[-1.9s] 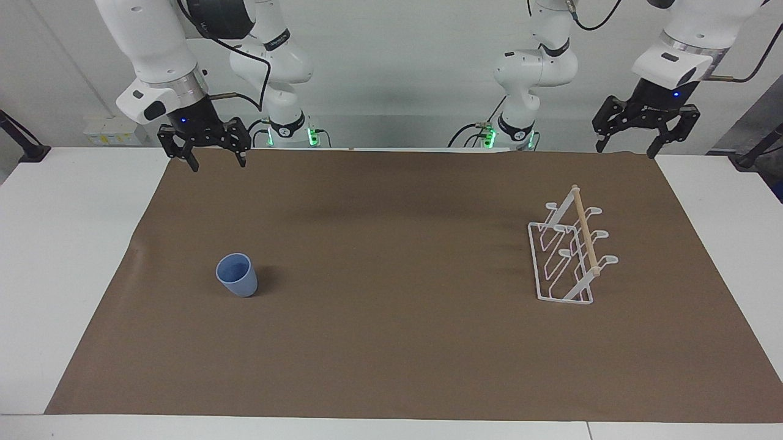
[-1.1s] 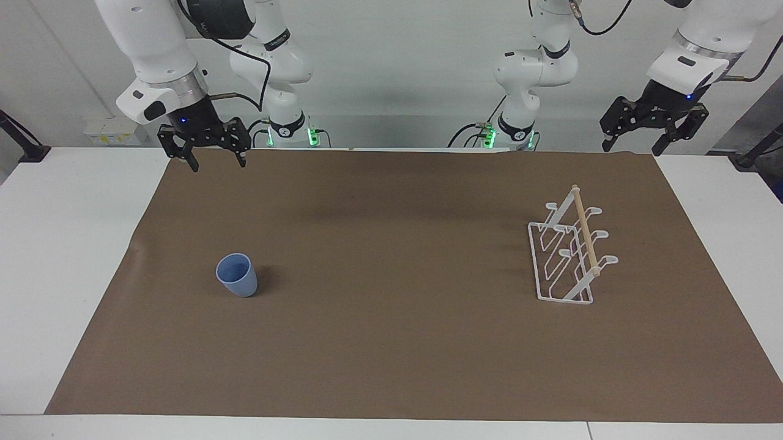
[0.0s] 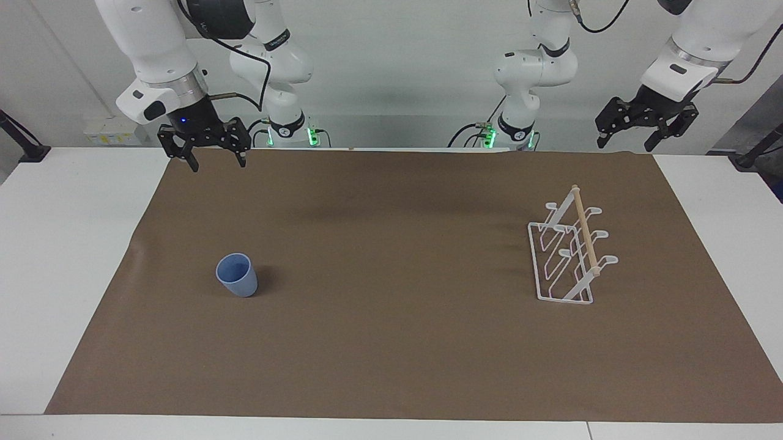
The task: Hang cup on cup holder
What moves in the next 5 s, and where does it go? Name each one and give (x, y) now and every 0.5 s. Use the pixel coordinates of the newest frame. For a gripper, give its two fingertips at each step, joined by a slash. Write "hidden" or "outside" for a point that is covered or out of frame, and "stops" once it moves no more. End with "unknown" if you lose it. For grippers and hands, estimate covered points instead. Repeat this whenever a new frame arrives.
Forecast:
blue cup: (237, 275) (237, 275) (237, 275) (237, 275) (237, 275) (237, 275) (237, 275) (238, 276) (236, 274) (221, 246) (219, 199)
robot's right gripper: (198, 169)/(242, 165) (196, 169)/(240, 165) (184, 184)/(231, 181) (204, 208)/(251, 203) (235, 261)/(276, 254) (247, 271)/(283, 264) (236, 273)/(271, 264) (251, 272)/(260, 270) (252, 271)/(254, 271) (237, 243)/(239, 242) (225, 182)/(227, 181)

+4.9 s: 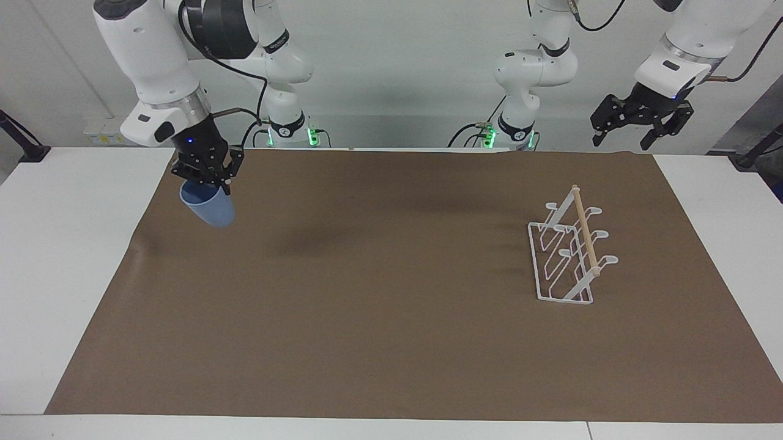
blue cup: (208, 203) (246, 191) (342, 158) (436, 125) (469, 109) (477, 104) (477, 104) (477, 104) (476, 105) (475, 106) (482, 111)
robot's left gripper: (598, 143)/(643, 145) (592, 141)/(637, 145) (589, 141)/(634, 146) (556, 136)/(596, 158) (542, 126)/(566, 158) (524, 118)/(534, 151) (497, 109)/(500, 140) (485, 105)/(488, 136) (482, 113)/(484, 135) (482, 114)/(484, 136) (489, 121)/(493, 142)
robot's right gripper: (225, 192)/(227, 191) (256, 179)/(258, 178) (355, 147)/(357, 146) (444, 110)/(445, 108) (475, 93)/(476, 91) (483, 87)/(485, 86) (482, 88)/(484, 86) (482, 88)/(484, 86) (481, 90)/(483, 88) (480, 91)/(484, 87) (468, 99)/(494, 71)

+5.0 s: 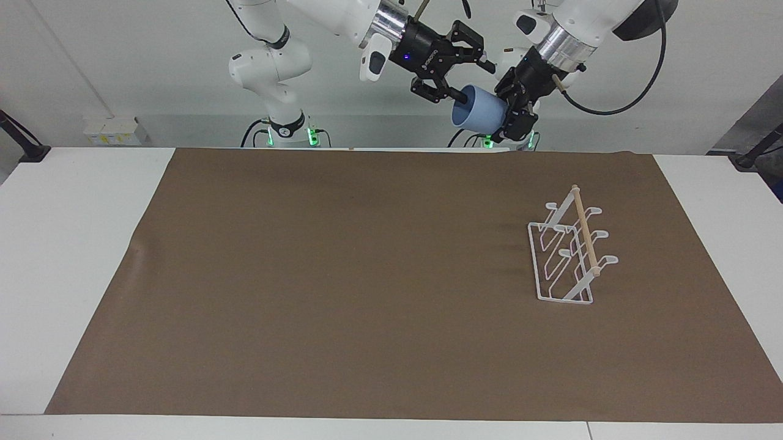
blue cup: (482, 111) (508, 131) (539, 151) (570, 170) (575, 199) (574, 222) (575, 234) (566, 249) (552, 263) stops
robot's left gripper: (489, 121)/(493, 142) (517, 137)/(523, 157) (561, 148)/(568, 167) (592, 164)/(601, 182) (596, 191)/(605, 209) (597, 212)/(599, 231) (599, 223)/(600, 243) (603, 223)/(604, 244) (595, 214)/(597, 243) (580, 205)/(601, 223) (575, 192)/(613, 204)
robot's right gripper: (468, 99)/(494, 71) (455, 110)/(483, 82) (374, 153)/(408, 137) (303, 169)/(338, 165) (264, 169)/(300, 169) (256, 168)/(292, 170) (245, 166)/(287, 169) (230, 167)/(272, 172) (224, 168)/(264, 173) stops

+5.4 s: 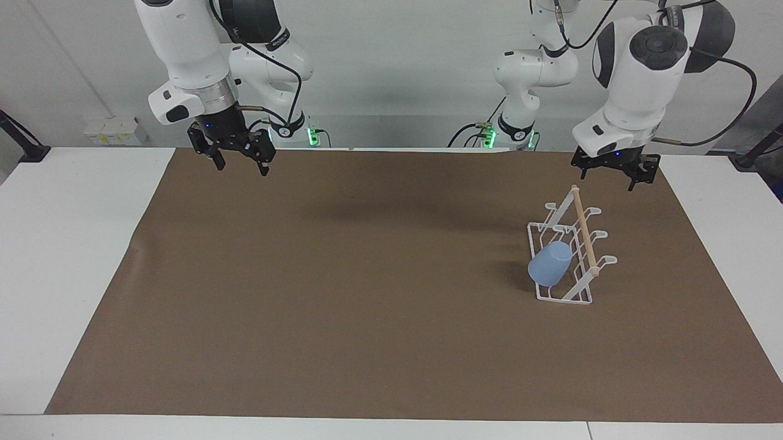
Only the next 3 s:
robot's left gripper: (586, 176)/(630, 186) (598, 149)/(646, 157) (609, 140)/(658, 148) (621, 148)/(669, 155) (620, 142)/(669, 150) (613, 142)/(659, 147) (608, 132)/(652, 134)

